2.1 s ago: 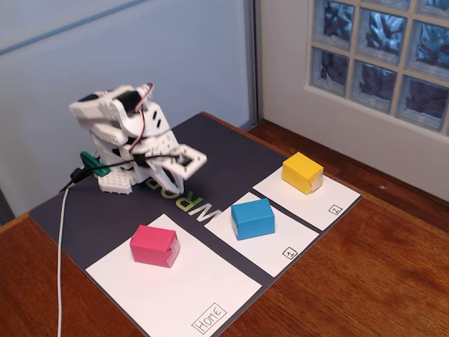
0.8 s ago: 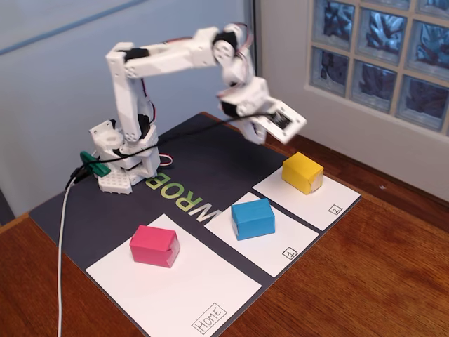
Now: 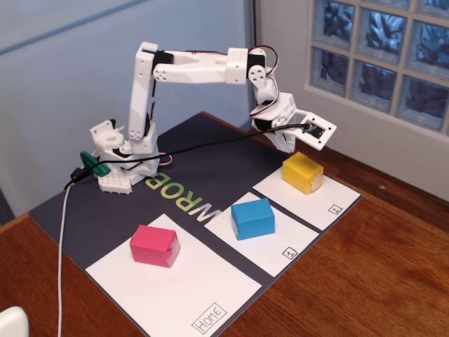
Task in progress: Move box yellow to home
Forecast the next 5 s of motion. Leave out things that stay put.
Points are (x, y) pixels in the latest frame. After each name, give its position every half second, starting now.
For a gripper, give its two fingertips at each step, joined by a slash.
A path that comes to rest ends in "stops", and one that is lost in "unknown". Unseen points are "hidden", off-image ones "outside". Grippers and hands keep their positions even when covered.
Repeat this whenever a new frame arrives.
yellow box: (302, 173) (302, 173) (304, 171) (304, 171) (305, 170) (307, 170) (309, 170) (309, 166) (297, 160) (249, 197) (201, 257)
gripper: (292, 151)/(292, 151) (302, 154)/(299, 158) (304, 153)/(287, 173) (309, 152)/(291, 175) (310, 155)/(293, 178) (306, 164)/(294, 179) (308, 165)/(298, 178) (314, 156)/(307, 171) (297, 157)/(287, 172) (255, 194)/(237, 208) (209, 249)/(188, 261)

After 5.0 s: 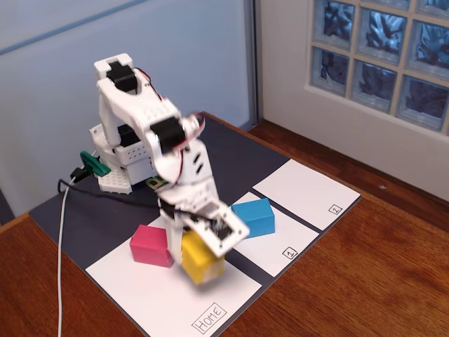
yellow box: (201, 257) (198, 270) (196, 274) stops
gripper: (209, 249)/(188, 261) (207, 267)/(186, 279) (204, 272)/(176, 290) (207, 259)/(181, 274) (196, 210)/(182, 218) (199, 167)/(199, 167) (182, 179)/(182, 179) (173, 197)/(173, 197) (174, 196)/(174, 196) (171, 199)/(171, 199) (171, 199)/(171, 199)

